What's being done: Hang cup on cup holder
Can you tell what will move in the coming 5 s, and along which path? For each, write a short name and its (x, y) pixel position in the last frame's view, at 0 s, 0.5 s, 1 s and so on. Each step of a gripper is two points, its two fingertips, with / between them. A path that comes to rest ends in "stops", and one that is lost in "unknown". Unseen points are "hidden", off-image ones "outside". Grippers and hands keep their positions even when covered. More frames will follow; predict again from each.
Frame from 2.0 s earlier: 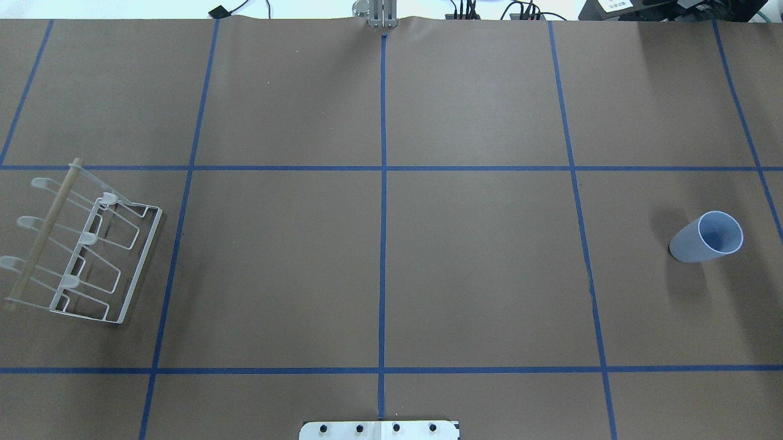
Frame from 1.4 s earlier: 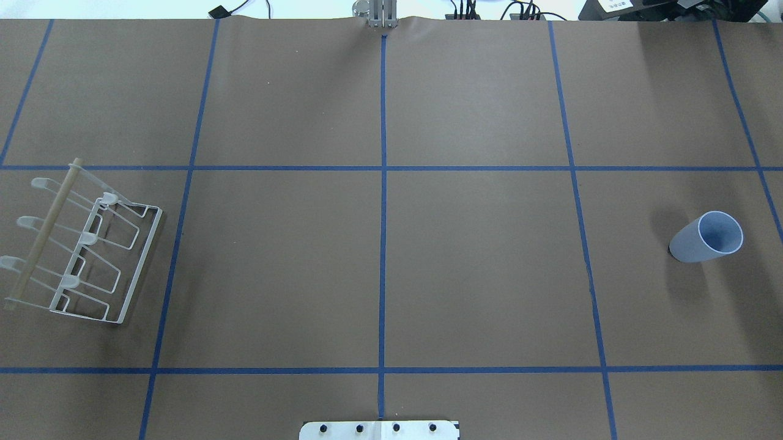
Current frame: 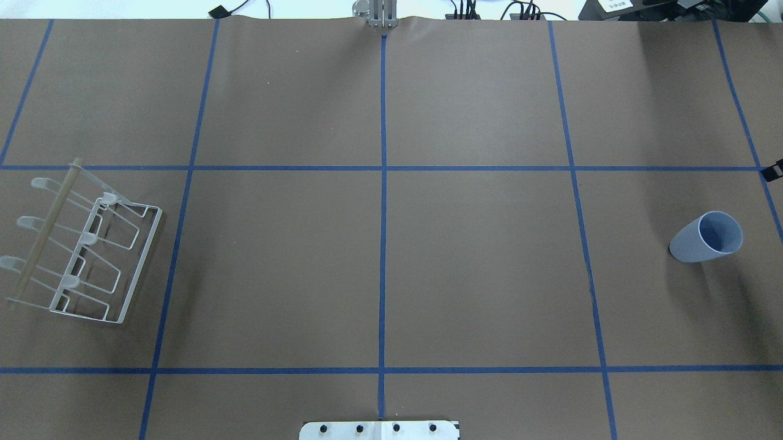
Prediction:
light blue cup: (706, 237) (706, 237) (706, 237) (706, 237) (697, 229) (689, 221) (654, 174) (611, 124) (577, 108) (541, 118) (511, 139)
robot's left gripper: outside outside outside outside outside outside outside outside outside (56, 84)/(71, 55) (138, 98)/(132, 51)
robot's right gripper: (769, 179)/outside (738, 201)/(771, 185) (720, 221)/(752, 204) (719, 229)/(748, 213) (724, 229)/(736, 222) (714, 215)/(715, 214) (680, 167)/(681, 166) (641, 122)/(643, 122) (610, 114)/(611, 114) (571, 129)/(572, 130) (540, 156)/(540, 157)

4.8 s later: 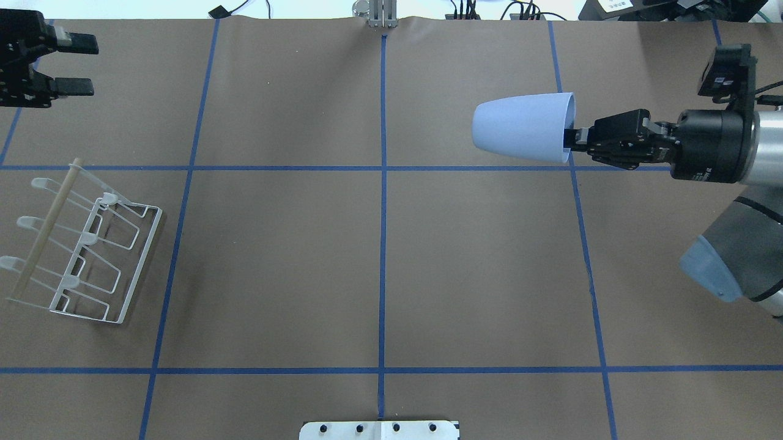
light blue cup: (525, 127) (496, 153) (467, 179) (438, 205) (424, 213) (415, 218) (411, 220) (410, 220) (409, 222) (408, 226) (406, 230)
robot's left gripper: (97, 86)/(101, 48) (178, 110)/(163, 53) (257, 151)/(237, 84) (308, 187)/(295, 123) (336, 216)/(330, 154) (356, 237)/(353, 177) (366, 244)/(363, 182) (375, 260)/(373, 200) stops
robot's right gripper: (554, 140)/(555, 142) (523, 176)/(523, 177) (491, 202)/(490, 202) (468, 214)/(467, 215) (460, 219)/(460, 220) (446, 226)/(445, 227) (443, 227)/(443, 228) (442, 227)/(442, 228) (442, 229)/(441, 230) (440, 233)/(440, 233) (438, 237)/(438, 238)

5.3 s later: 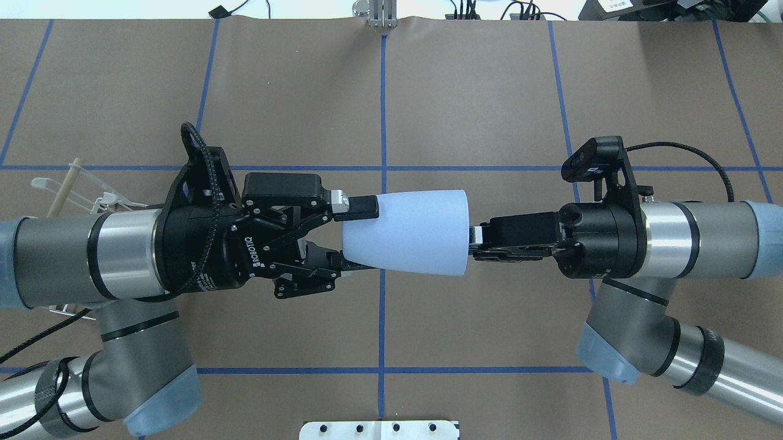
light blue cup: (406, 232) (400, 229) (373, 191) (309, 119) (239, 100) (165, 99) (93, 99) (67, 132) (82, 162) (95, 173) (100, 180)
robot's left gripper: (381, 255)/(379, 210) (376, 258)/(374, 213) (351, 217)/(348, 170) (282, 134)/(291, 91) (213, 87)/(235, 55) (124, 75)/(157, 57) (56, 90)/(100, 85) (26, 118)/(74, 119) (46, 147)/(93, 149) (63, 159)/(108, 162) (69, 165)/(113, 169)
robot's right gripper: (439, 240)/(437, 243) (467, 233)/(455, 249) (541, 157)/(533, 181) (628, 74)/(647, 94) (712, 68)/(754, 70) outside outside outside outside stops

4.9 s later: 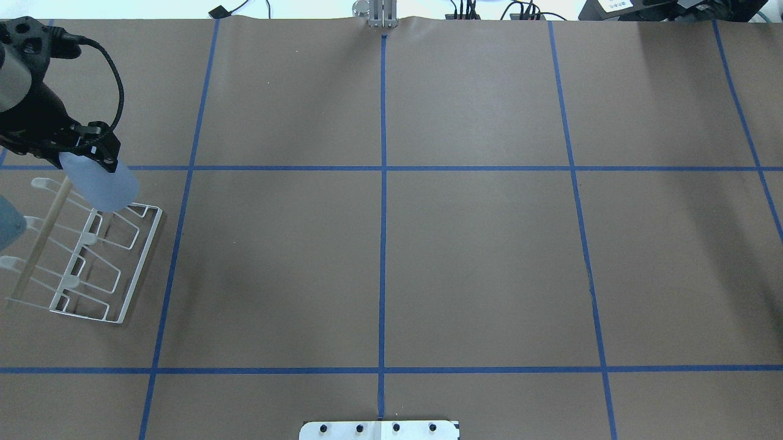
light blue cup: (100, 180) (99, 182) (103, 183) (113, 192) (126, 209) stops
robot's left gripper: (69, 164)/(113, 168) (67, 168)/(110, 172) (73, 168)/(116, 172) (81, 169)/(122, 174) (77, 175)/(130, 182) (63, 158)/(121, 167) outside/(16, 122) outside outside outside outside

